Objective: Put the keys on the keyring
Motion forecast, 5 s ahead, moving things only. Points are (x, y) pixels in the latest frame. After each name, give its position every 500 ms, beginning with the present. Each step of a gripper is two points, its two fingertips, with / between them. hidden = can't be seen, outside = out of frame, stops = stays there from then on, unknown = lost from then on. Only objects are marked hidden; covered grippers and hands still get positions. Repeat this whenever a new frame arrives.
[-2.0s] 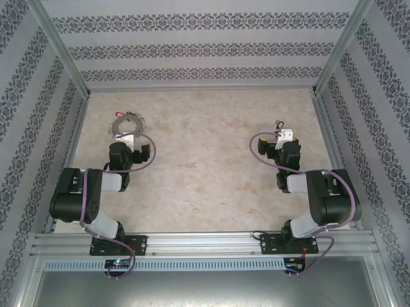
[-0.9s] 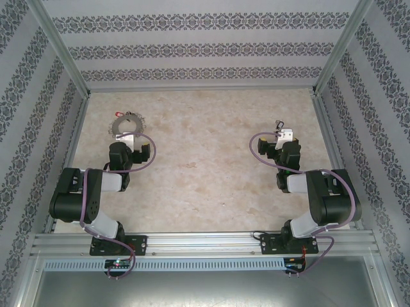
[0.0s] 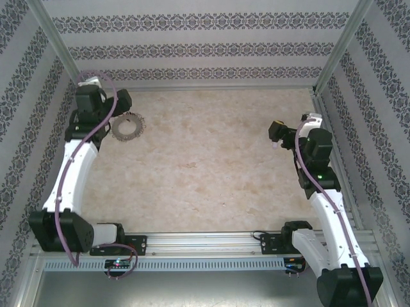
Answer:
metal disc with keyrings: (127, 126) (127, 126) (132, 129) (172, 161) (190, 173) stops
robot's left gripper: (100, 104)/(124, 95) (126, 123)/(145, 117) (141, 134)/(158, 127) (200, 164)/(218, 161) (174, 135)/(191, 127) (149, 158)/(167, 151) (149, 164)/(168, 161) stops
robot's right gripper: (275, 122)/(298, 127) (242, 140)/(261, 145) (243, 144)/(262, 150) (247, 146)/(263, 154) (238, 162)/(248, 166) (211, 161)/(216, 163) (204, 151)/(208, 153) (202, 154)/(208, 156) (202, 158)/(207, 160) (200, 160)/(205, 161) (202, 162)/(204, 163)

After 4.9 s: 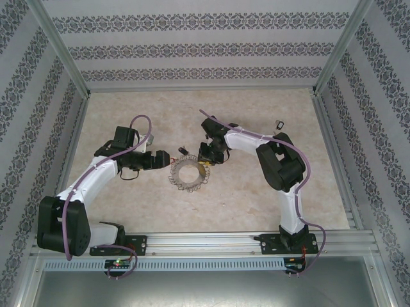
metal disc with keyrings: (189, 174) (188, 172) (187, 174) (190, 176) (195, 177) (200, 178) (204, 180) (204, 181) (207, 178) stops
robot's left gripper: (151, 164)/(169, 162) (151, 164)/(169, 162) (169, 148)/(183, 159) (188, 152)/(192, 167) (203, 162)/(203, 171) (205, 159)/(205, 166) (206, 162)/(206, 162) (205, 165)/(205, 165) (208, 164)/(208, 164) (207, 169)/(207, 169) (207, 171)/(207, 171)
robot's right gripper: (201, 162)/(204, 163) (200, 160)/(201, 160) (201, 159)/(202, 160) (207, 162)/(207, 162) (208, 164)/(209, 165) (207, 161)/(207, 162) (208, 160)/(208, 161) (220, 152)/(223, 158) (221, 164)/(225, 157) (214, 176)/(214, 168) (211, 175)/(211, 169)

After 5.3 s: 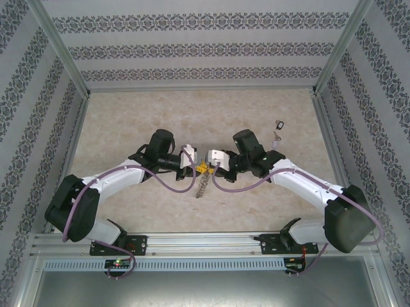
robot's left gripper: (206, 168)/(206, 170) (206, 166)/(205, 170) (207, 163)/(207, 168) (207, 163)/(207, 167) (207, 164)/(207, 167) (204, 163)/(203, 173) (200, 157)/(199, 166) (206, 161)/(205, 167) (208, 162)/(208, 164) (207, 163)/(207, 163) (206, 165)/(206, 165)
robot's right gripper: (210, 170)/(210, 170) (211, 164)/(211, 164) (210, 163)/(210, 162) (209, 164)/(209, 164) (208, 165)/(209, 165) (208, 165)/(208, 165) (209, 165)/(209, 165) (209, 164)/(209, 164) (208, 164)/(208, 164) (211, 167)/(212, 160) (211, 170)/(213, 162)

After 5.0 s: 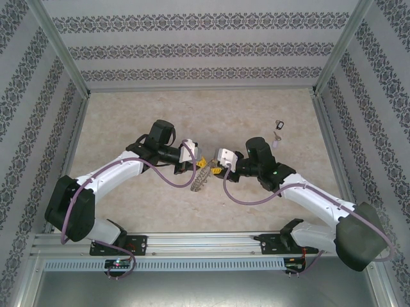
robot's left gripper: (206, 165)/(206, 165) (205, 167)/(205, 167) (205, 167)/(205, 167) (206, 162)/(206, 166) (206, 158)/(206, 162) (204, 159)/(204, 164) (201, 155)/(201, 162) (201, 161)/(201, 166) (205, 165)/(205, 168) stops
robot's right gripper: (211, 170)/(213, 162) (208, 170)/(209, 163) (207, 168)/(207, 168) (208, 162)/(208, 162) stops

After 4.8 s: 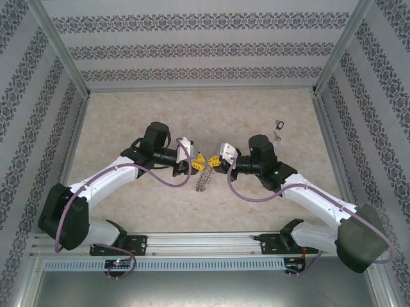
metal disc with keyrings: (207, 172) (206, 173) (206, 173) (206, 173) (205, 176) (204, 175) (201, 172) (198, 162) (199, 156) (199, 160) (198, 163)
robot's left gripper: (205, 162)/(204, 168) (205, 162)/(204, 168) (204, 163)/(204, 169) (203, 160)/(203, 167) (204, 161)/(204, 167) (204, 164)/(204, 165) (201, 162)/(201, 162) (196, 152)/(196, 152) stops
robot's right gripper: (209, 163)/(209, 163) (208, 164)/(208, 163) (208, 163)/(208, 163) (208, 163)/(208, 162) (207, 165)/(207, 165) (206, 164)/(206, 164) (211, 169)/(214, 160) (263, 125)/(275, 127) (275, 135)/(282, 139) (272, 135)/(279, 138) (276, 139)/(280, 140)

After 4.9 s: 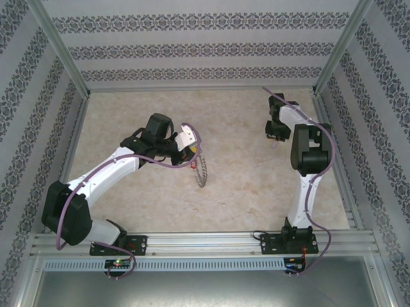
metal disc with keyrings: (198, 164) (199, 161) (199, 163) (200, 164) (200, 164) (191, 165) (189, 166) (190, 165) (192, 164) (191, 165) (188, 166)
key with lilac tag: (276, 139) (276, 139) (254, 145) (240, 152) (238, 163) (234, 171) (231, 171) stops
robot's left gripper: (197, 153)/(197, 153) (198, 155)/(198, 155) (198, 154)/(198, 154) (199, 155)/(199, 155) (198, 155)/(198, 156) (189, 157)/(189, 157) stops
robot's right gripper: (274, 139)/(279, 140) (278, 139)/(279, 140) (267, 135)/(267, 135) (241, 144)/(242, 144) (238, 157)/(238, 156) (241, 173)/(241, 173) (237, 171)/(239, 168) (239, 178)/(243, 172) (240, 175)/(241, 170) (239, 170)/(239, 170) (238, 172)/(238, 172)

